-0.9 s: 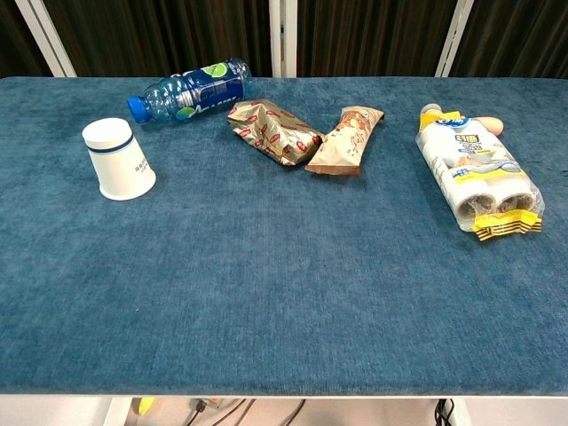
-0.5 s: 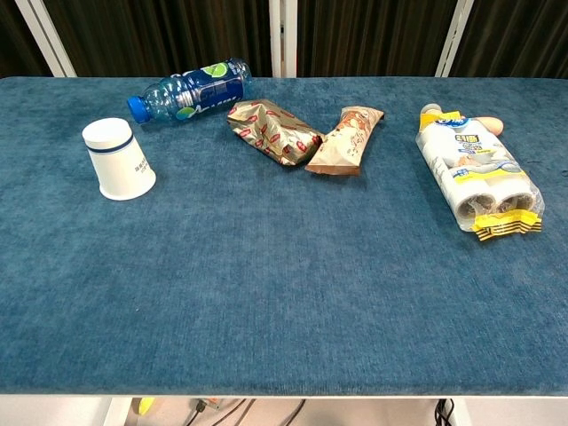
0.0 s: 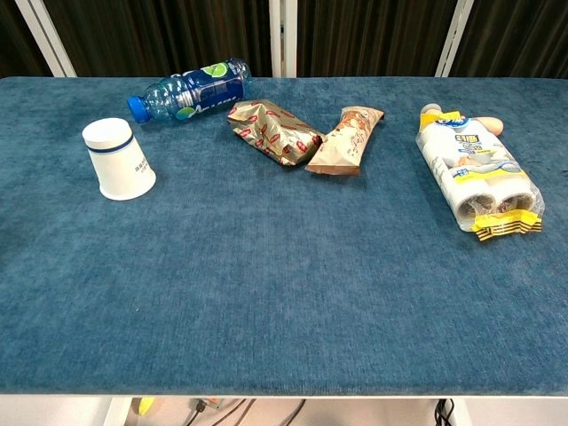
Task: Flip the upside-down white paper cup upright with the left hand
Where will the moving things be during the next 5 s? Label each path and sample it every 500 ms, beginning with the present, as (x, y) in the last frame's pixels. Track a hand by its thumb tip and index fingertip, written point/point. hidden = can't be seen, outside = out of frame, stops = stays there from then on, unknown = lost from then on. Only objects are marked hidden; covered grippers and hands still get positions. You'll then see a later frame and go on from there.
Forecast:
white paper cup: (119, 162) (119, 162) (119, 162) (119, 162) (122, 157) (141, 142) (151, 144) (130, 177) (135, 187) (139, 184) (139, 183)
left robot hand: outside (35, 141)/(112, 48) (118, 172)/(192, 106) (107, 173)/(164, 126) (105, 170)/(147, 137) (127, 159)/(159, 126) (138, 163)/(165, 122) (118, 194)/(145, 153) (114, 203)/(146, 139) (106, 202)/(159, 123) (98, 208)/(174, 138)

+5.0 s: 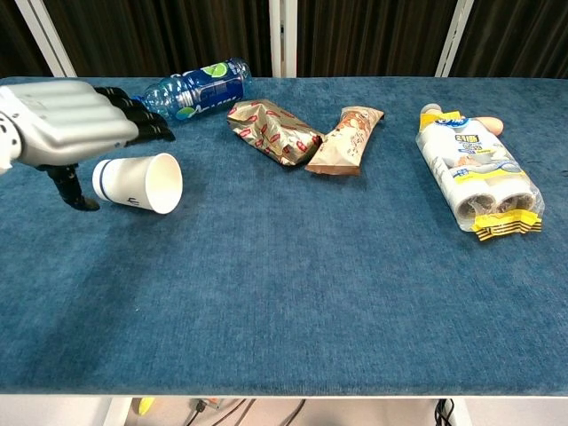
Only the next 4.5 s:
white paper cup: (139, 183) (139, 183) (139, 183) (141, 173) (165, 147) (129, 116) (115, 148) (115, 158) stops
left robot hand: (98, 208)/(174, 138) (132, 217)/(208, 153) (138, 214)/(200, 163) (149, 197)/(183, 167) (174, 161)/(197, 121) (134, 117)/(145, 77) (120, 150)/(125, 110) (118, 166)/(123, 118) (110, 159)/(106, 75) outside

